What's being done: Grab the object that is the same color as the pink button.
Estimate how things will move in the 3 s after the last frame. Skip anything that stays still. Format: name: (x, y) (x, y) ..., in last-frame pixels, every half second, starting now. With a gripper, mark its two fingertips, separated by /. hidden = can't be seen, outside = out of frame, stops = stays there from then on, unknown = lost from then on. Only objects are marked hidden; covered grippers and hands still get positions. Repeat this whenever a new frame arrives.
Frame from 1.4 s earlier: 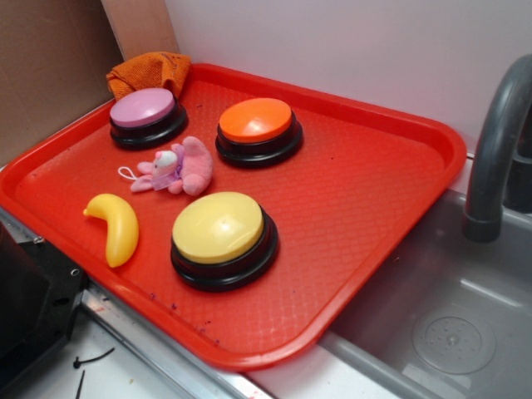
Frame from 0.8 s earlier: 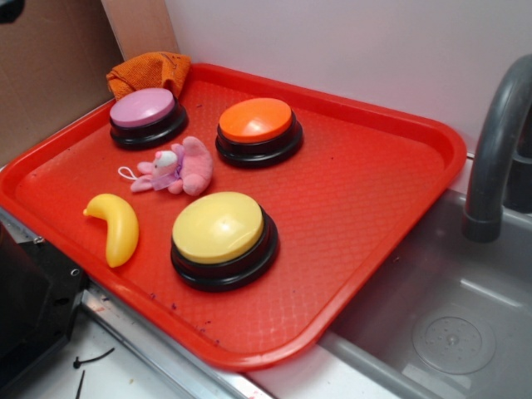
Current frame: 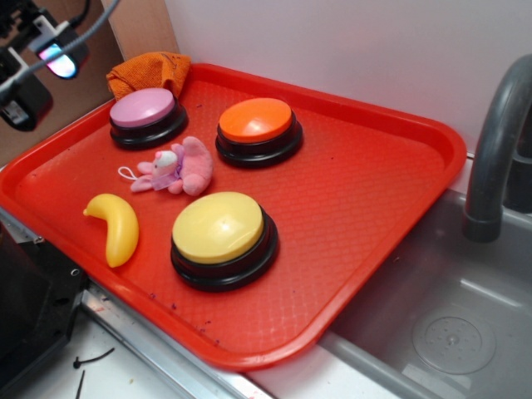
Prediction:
pink plush bunny: (175, 168) (175, 168) (175, 168) (158, 150) (141, 133) (108, 65) (87, 24)
robot's right gripper: (78, 68)/(53, 106) (169, 112)/(142, 154) (203, 151)/(180, 191) (196, 165)/(182, 188) (164, 132)/(163, 153) (125, 70)/(144, 77) (91, 9)/(115, 14)

